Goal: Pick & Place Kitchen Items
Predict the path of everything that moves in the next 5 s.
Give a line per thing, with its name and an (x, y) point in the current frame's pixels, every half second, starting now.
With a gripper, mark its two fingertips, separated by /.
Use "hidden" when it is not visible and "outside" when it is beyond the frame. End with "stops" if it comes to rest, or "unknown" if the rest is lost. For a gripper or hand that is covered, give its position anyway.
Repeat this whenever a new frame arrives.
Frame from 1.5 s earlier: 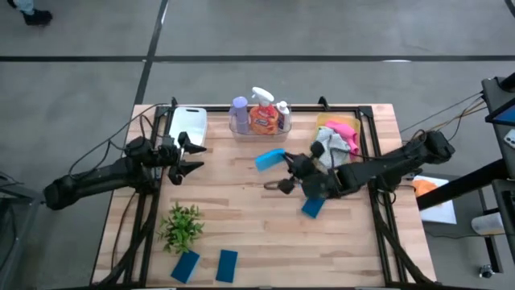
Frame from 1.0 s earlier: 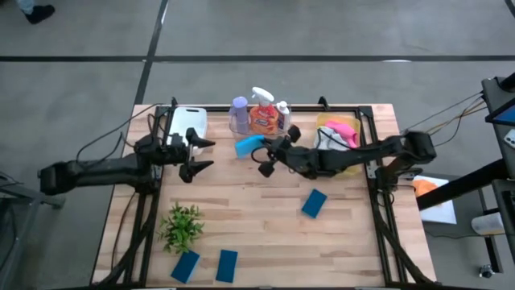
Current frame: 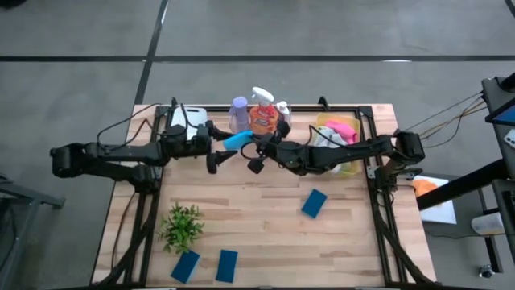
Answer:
blue sponge: (238, 140) (231, 141) (223, 143) (208, 135) (194, 127) (192, 128) stops
robot's left gripper: (236, 136)/(237, 152) (236, 144)/(236, 145) (227, 146)/(227, 147) (210, 139)/(210, 139) (191, 131)/(191, 132) (187, 136)/(188, 137) (186, 135)/(190, 138) (181, 125)/(195, 133) (218, 131)/(222, 146) (223, 148)/(223, 165) (224, 152)/(223, 170)
robot's right gripper: (250, 135)/(250, 135) (244, 140)/(244, 140) (239, 154)/(243, 143) (252, 191)/(253, 173) (262, 205)/(262, 187) (262, 206)/(262, 187) (263, 206)/(262, 187) (262, 206)/(262, 187) (262, 204)/(262, 186) (273, 208)/(273, 192) (301, 217)/(304, 202)

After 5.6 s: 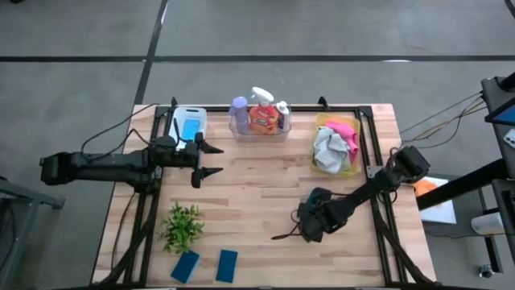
blue sponge: (314, 203) (304, 208) (288, 212) (252, 205) (241, 184) (240, 182) (240, 183) (239, 184) (238, 183) (242, 183) (241, 163)
robot's left gripper: (224, 152)/(223, 169) (224, 152)/(223, 169) (224, 152)/(223, 169) (224, 164)/(219, 182) (226, 169)/(221, 188) (238, 171)/(235, 188) (242, 175)/(239, 186) (240, 181)/(240, 183) (239, 182)/(239, 183) (240, 181)/(240, 181) (240, 162)/(240, 162)
robot's right gripper: (308, 220)/(312, 205) (308, 215)/(308, 214) (287, 221)/(287, 221) (258, 214)/(258, 214) (249, 189)/(248, 189) (248, 188)/(248, 188) (248, 188)/(248, 188) (243, 191)/(243, 191) (239, 186)/(239, 178) (255, 194)/(254, 174) (269, 199)/(267, 180)

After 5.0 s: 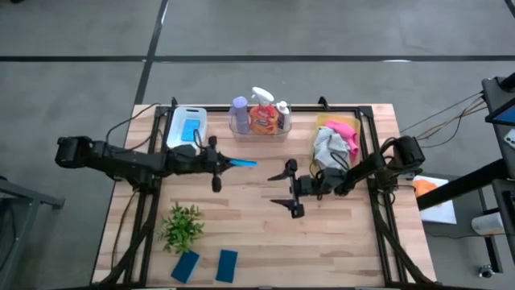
blue sponge: (241, 163) (218, 139) (199, 126) (192, 124) (196, 129) stops
robot's left gripper: (240, 162)/(240, 162) (216, 143)/(216, 143) (192, 128)/(192, 129) (189, 130)/(192, 131) (186, 124)/(197, 127) (216, 141)/(220, 152) (224, 181)/(221, 197) (234, 181)/(232, 198) (227, 168)/(227, 186) (223, 161)/(225, 178) (223, 161)/(225, 178)
robot's right gripper: (269, 199)/(267, 180) (272, 207)/(269, 188) (273, 208)/(269, 189) (273, 208)/(269, 190) (273, 208)/(269, 190) (272, 209)/(269, 190) (270, 207)/(268, 189) (261, 226)/(255, 208) (249, 248)/(242, 231) (239, 266)/(228, 251) (234, 269)/(226, 258)

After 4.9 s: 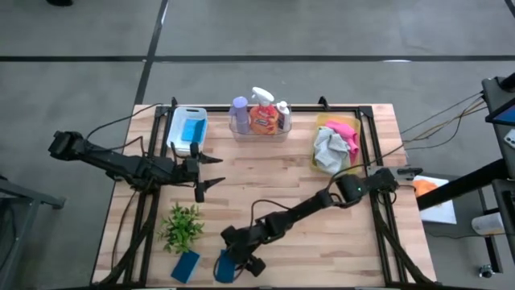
blue sponge: (227, 266) (227, 266) (226, 265) (224, 279) (228, 249) (235, 219) (235, 208) (235, 207) (234, 207) (231, 200) (222, 177)
robot's left gripper: (223, 161)/(225, 178) (223, 161)/(225, 178) (223, 161)/(225, 178) (224, 165)/(225, 182) (225, 172)/(223, 190) (225, 185)/(219, 203) (233, 197)/(225, 214) (238, 201)/(233, 214) (236, 205)/(235, 206) (233, 203)/(232, 203) (225, 179)/(225, 180)
robot's right gripper: (234, 271)/(225, 258) (233, 264)/(230, 260) (232, 263)/(232, 263) (232, 284)/(232, 284) (233, 251)/(233, 251) (246, 215)/(246, 215) (243, 207)/(243, 207) (243, 207)/(243, 207) (242, 205)/(242, 205) (242, 207)/(239, 193) (261, 208)/(259, 190)

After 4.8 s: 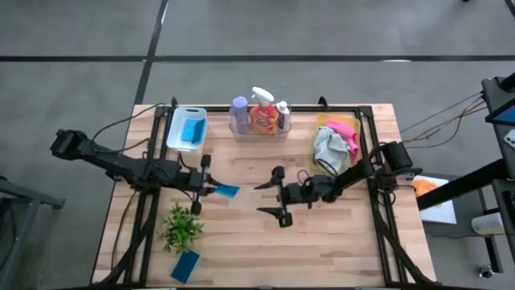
blue sponge: (227, 190) (212, 151) (197, 134) (187, 125) stops
robot's left gripper: (228, 189)/(228, 190) (214, 150)/(215, 151) (191, 124)/(191, 124) (184, 126)/(190, 128) (188, 119)/(198, 125) (213, 147)/(215, 159) (208, 197)/(203, 214) (204, 240)/(197, 257) (194, 270)/(187, 288) (191, 276)/outside (190, 270)/(184, 286)
robot's right gripper: (256, 207)/(253, 189) (266, 217)/(262, 199) stops

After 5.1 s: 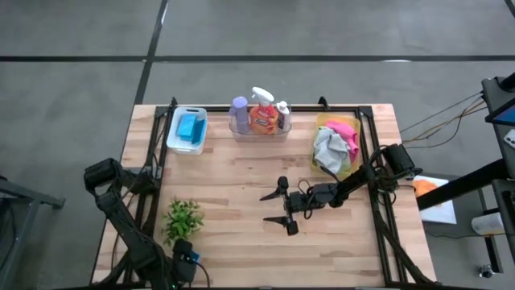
robot's left gripper: (189, 268)/(183, 284) (193, 274)/outside (197, 271)/(194, 281) (191, 283)/outside (190, 282)/outside (186, 269)/(180, 284) (186, 264)/(181, 280) (185, 263)/(183, 270) (184, 271)/(184, 272) (189, 278)/(186, 286) (194, 272)/(185, 287)
robot's right gripper: (263, 218)/(260, 201) (263, 218)/(260, 201) (249, 233)/(245, 215) stops

